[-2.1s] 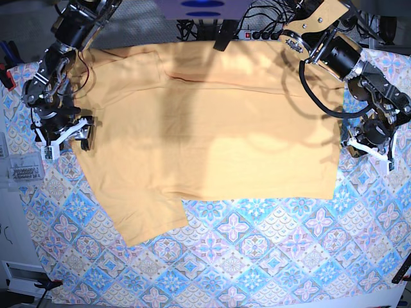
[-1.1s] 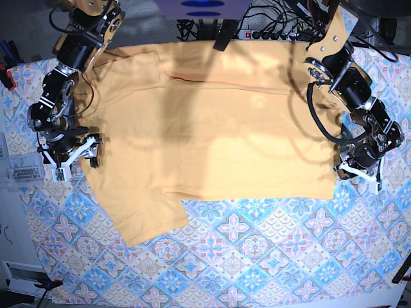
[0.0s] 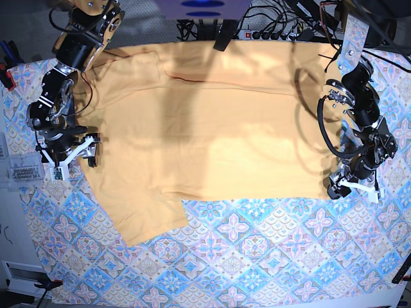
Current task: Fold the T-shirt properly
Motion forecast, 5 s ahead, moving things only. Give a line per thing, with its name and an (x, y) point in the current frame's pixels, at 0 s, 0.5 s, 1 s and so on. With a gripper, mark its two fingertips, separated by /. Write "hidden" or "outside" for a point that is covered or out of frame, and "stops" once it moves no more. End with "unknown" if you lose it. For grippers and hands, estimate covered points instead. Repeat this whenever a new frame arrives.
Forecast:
robot's left gripper: (342, 180)/(326, 189) (328, 176)/(314, 186) (322, 172)/(318, 175) (319, 171)/(318, 171) (329, 157)/(328, 157) (330, 152)/(329, 153) (330, 148)/(329, 149) stops
robot's right gripper: (94, 157)/(71, 158) (94, 151)/(71, 152) (94, 152)/(71, 153) (97, 153)/(74, 154) (97, 170)/(75, 170) (115, 174)/(94, 174) (111, 180)/(91, 179) (109, 173)/(95, 172) (104, 166)/(99, 166) (94, 171)/(82, 170) (102, 163)/(88, 163)

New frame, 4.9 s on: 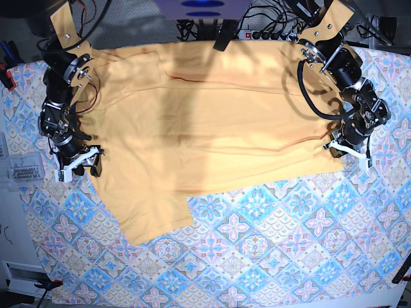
yellow T-shirt: (204, 123) (204, 123) (203, 122) (201, 118) (200, 111) (199, 104) (194, 100) (181, 96) stops
robot's left gripper: (330, 148)/(329, 149) (330, 148)/(329, 148) (330, 148)/(329, 149) (324, 149)/(323, 149) (341, 149)/(341, 149) (339, 135)/(338, 135) (348, 126)/(348, 126) (350, 110)/(349, 110) (347, 111)/(346, 111) (322, 130)/(318, 130) (316, 133)/(305, 132)
robot's right gripper: (102, 165)/(88, 164) (102, 158)/(95, 159) (95, 156)/(94, 157) (81, 153)/(80, 153) (81, 152)/(80, 152) (74, 145)/(73, 145) (64, 132)/(63, 132) (50, 134)/(49, 134) (59, 131)/(58, 131) (63, 124)/(62, 124) (71, 125)/(70, 125)

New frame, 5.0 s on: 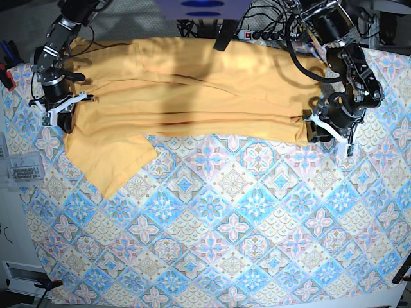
yellow T-shirt: (181, 96) (181, 96) (181, 96) (181, 96) (181, 96) (181, 96) (181, 96) (181, 95) (179, 92) (179, 89) (179, 87)
robot's left gripper: (317, 133)/(306, 132) (313, 130)/(302, 129) (311, 130)/(301, 130) (296, 132)/(286, 130) (308, 132)/(297, 131) (304, 130)/(293, 129) (297, 126)/(297, 126) (302, 117)/(301, 117) (310, 110)/(310, 110) (322, 112)/(322, 112) (325, 108)/(324, 108)
robot's right gripper: (71, 125)/(70, 125) (71, 125)/(70, 125) (70, 125)/(70, 125) (70, 129)/(69, 129) (70, 130)/(69, 130) (70, 130)/(69, 130) (70, 129)/(69, 129) (69, 129)/(68, 129) (52, 119)/(51, 119) (41, 108)/(40, 108) (48, 95)/(47, 95)

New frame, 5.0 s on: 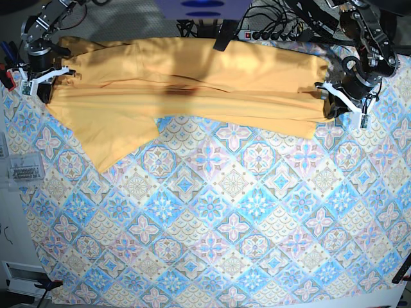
yellow T-shirt: (179, 87) (179, 87) (179, 87) (179, 87) (179, 87) (179, 87) (179, 87) (179, 87) (182, 86) (184, 85) (185, 81)
robot's left gripper: (325, 108)/(324, 108) (324, 100)/(323, 100) (328, 98)/(319, 97) (333, 98)/(324, 97) (328, 101)/(319, 100) stops
robot's right gripper: (48, 95)/(47, 95) (56, 85)/(55, 85) (64, 87)/(55, 86) (51, 105)/(42, 102) (77, 124)/(66, 123) (88, 146)/(72, 148) (98, 144)/(81, 145) (99, 143)/(91, 144) (73, 148)/(72, 148) (72, 117)/(70, 117) (58, 97)/(56, 97)

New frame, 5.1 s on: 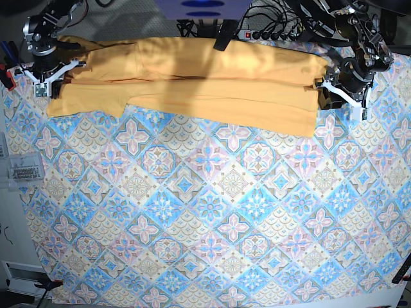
robot's left gripper: (326, 100)/(317, 100) (326, 103)/(317, 102) (326, 102)/(317, 102) (326, 102)/(317, 102) (327, 102)/(318, 102) (327, 103)/(318, 103) (329, 112)/(320, 111) (313, 113)/(304, 111) (322, 111)/(299, 106) (313, 105)/(292, 102) (292, 109)/(272, 104)
robot's right gripper: (56, 90)/(54, 90) (59, 73)/(57, 73) (86, 72)/(72, 74) (97, 97)/(89, 98) (84, 81)/(81, 82) (78, 70)/(75, 70) (85, 78)/(82, 78) stops

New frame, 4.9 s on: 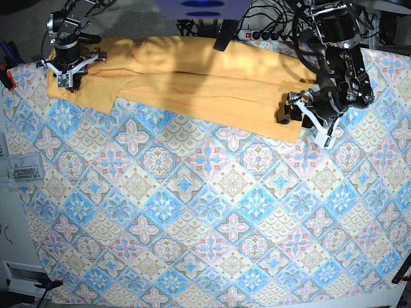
yellow T-shirt: (184, 81) (184, 80) (186, 80) (200, 87) (222, 99) (225, 100) (208, 98) (198, 98) (193, 98) stops
robot's left gripper: (295, 110)/(275, 104) (279, 101)/(271, 99) (281, 100)/(280, 100) (303, 120)/(302, 120) (337, 130)/(336, 130) (338, 130)/(336, 130) (283, 127)/(282, 127) (255, 123)/(253, 122) (233, 117)/(232, 117) (217, 111)/(209, 106) (241, 119)/(234, 114)
robot's right gripper: (85, 78)/(82, 79) (85, 78)/(82, 79) (85, 79)/(82, 79) (96, 96)/(93, 96) (126, 111)/(123, 112) (136, 114)/(133, 115) (135, 113)/(132, 114) stops

